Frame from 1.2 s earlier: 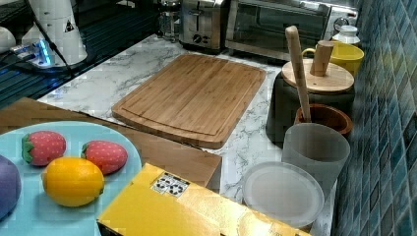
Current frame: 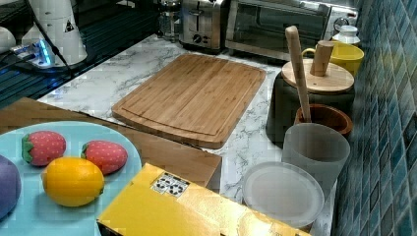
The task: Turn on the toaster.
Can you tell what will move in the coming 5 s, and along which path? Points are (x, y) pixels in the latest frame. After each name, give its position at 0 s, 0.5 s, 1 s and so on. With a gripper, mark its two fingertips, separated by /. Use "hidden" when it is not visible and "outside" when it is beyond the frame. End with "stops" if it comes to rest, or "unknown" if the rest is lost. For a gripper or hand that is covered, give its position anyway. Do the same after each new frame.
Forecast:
toaster lever: (195, 12) (195, 12) (195, 12) (195, 13) (195, 14) (195, 16) (195, 18) (195, 25) (195, 29) stops
robot gripper: outside outside outside (189, 4)/(193, 5) (191, 8)/(195, 9) (193, 12)/(197, 12) (194, 16)/(199, 16) (194, 23)/(199, 24) (194, 27)/(199, 28) stops

